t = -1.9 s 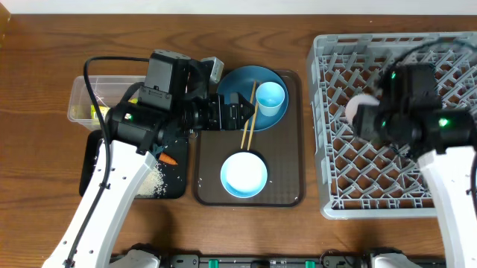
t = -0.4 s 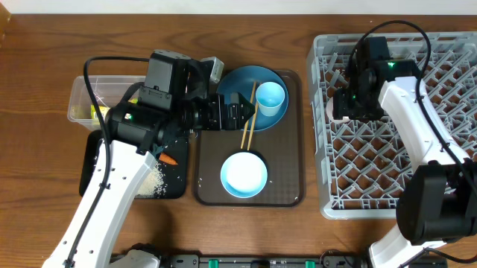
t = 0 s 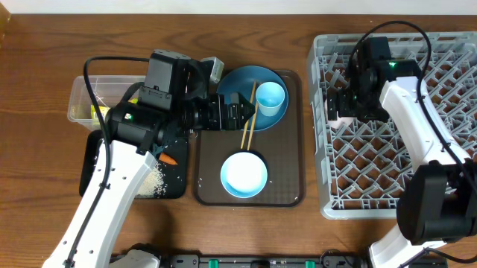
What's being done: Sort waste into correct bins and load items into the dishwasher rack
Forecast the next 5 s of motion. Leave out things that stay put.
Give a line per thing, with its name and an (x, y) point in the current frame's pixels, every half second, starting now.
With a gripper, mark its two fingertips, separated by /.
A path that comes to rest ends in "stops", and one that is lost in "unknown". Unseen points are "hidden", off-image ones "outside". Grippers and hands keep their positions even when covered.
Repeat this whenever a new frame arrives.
left gripper: (253, 109)/(252, 112) (253, 109)/(252, 112) (253, 109)/(252, 112) (246, 114)/(245, 118) (243, 115)/(239, 121) (260, 101)/(253, 108) (267, 95)/(257, 103) stops
right gripper: (332, 119)/(333, 93) (347, 99)/(347, 71) (345, 111)/(346, 80) (343, 111)/(344, 80) stops

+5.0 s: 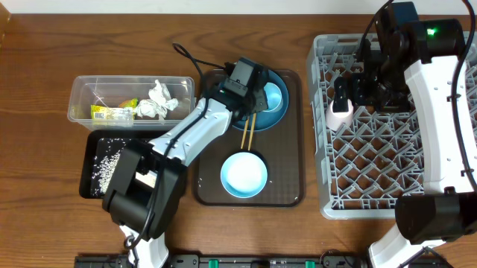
light blue cup: (268, 98) (243, 62) (254, 79) (258, 85) (262, 91) (266, 95) (274, 87) (310, 85) (376, 89) (387, 101) (375, 110)
left gripper: (264, 98)/(260, 102) (227, 65)/(226, 71) (235, 80)/(233, 86) (240, 87)/(238, 93) (244, 95)/(243, 101) (249, 99)/(247, 106) (249, 94)/(248, 99) (246, 90)/(246, 94) stops
right gripper: (341, 112)/(341, 80) (326, 112)/(330, 86) (291, 107)/(300, 86) (285, 109)/(294, 84) (278, 110)/(289, 82) (275, 109)/(286, 79) (282, 100)/(293, 74) (311, 95)/(321, 73) (371, 95)/(378, 72) (383, 103)/(389, 80) (372, 110)/(378, 89)

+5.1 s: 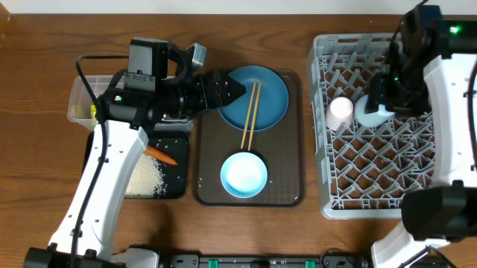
light blue cup: (373, 111) (360, 135) (349, 147) (342, 149) stops
left gripper: (245, 88)/(244, 92) (245, 88)/(244, 92) (245, 88)/(244, 92) (245, 88)/(244, 92) (245, 88)/(244, 92) (245, 88)/(244, 92) (235, 85)/(237, 90) (184, 72)/(199, 78) (133, 59)/(161, 65) (103, 51)/(139, 58) (103, 51)/(139, 58)
right gripper: (369, 112)/(375, 91) (356, 139)/(361, 118) (346, 152)/(349, 130) (335, 155)/(338, 131) (320, 149)/(325, 128) (306, 144)/(312, 126) (291, 137)/(298, 122) (278, 128)/(285, 115) (264, 118)/(272, 108) (257, 114)/(265, 104) (256, 117)/(264, 108)

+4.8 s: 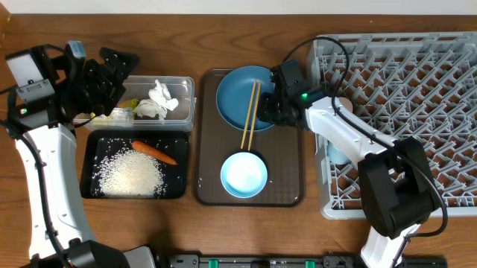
wooden chopstick: (254, 116) (256, 116) (254, 116) (258, 117) (260, 117) (269, 106) (347, 99) (394, 100) (385, 108) (376, 117) (370, 122)
right gripper: (259, 116)/(266, 106) (253, 118)/(262, 111) (252, 118)/(260, 111) (254, 118)/(261, 113) (255, 118)/(262, 115) (266, 109)/(272, 107) (343, 103)/(350, 101) (391, 103)/(397, 102) (381, 107)/(389, 105) (372, 110)/(381, 108) (349, 109)/(356, 105)

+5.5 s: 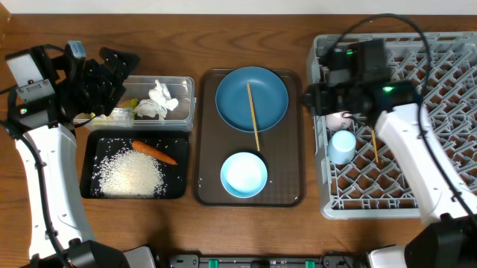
wooden chopstick: (253, 117) (253, 117) (253, 117) (254, 117) (254, 117) (264, 113) (309, 96) (366, 95) (382, 98) (380, 102) (376, 105)
right gripper: (304, 103)/(309, 93) (280, 109)/(288, 102) (255, 115)/(267, 111) (251, 117)/(262, 114) (251, 120)/(260, 117) (260, 118)/(267, 116) (305, 103)/(312, 101) (363, 100)/(370, 99) (378, 102)/(385, 101) (376, 105)/(383, 104) (373, 108)/(379, 107)

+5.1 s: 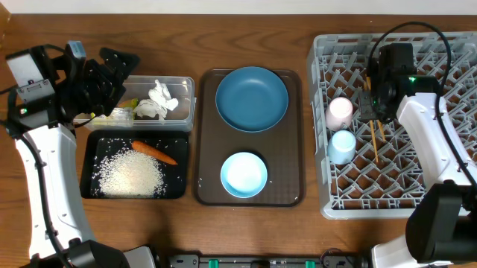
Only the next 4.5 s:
wooden chopstick: (376, 106) (362, 119) (359, 122) stops
right gripper: (372, 109)/(379, 107) (359, 112)/(372, 111) (321, 110)/(332, 103) (272, 137)/(281, 128) (240, 173)/(251, 163) (220, 195)/(232, 183) (209, 202)/(222, 189) (212, 208)/(225, 193) (218, 211)/(231, 194) (218, 211)/(231, 194)

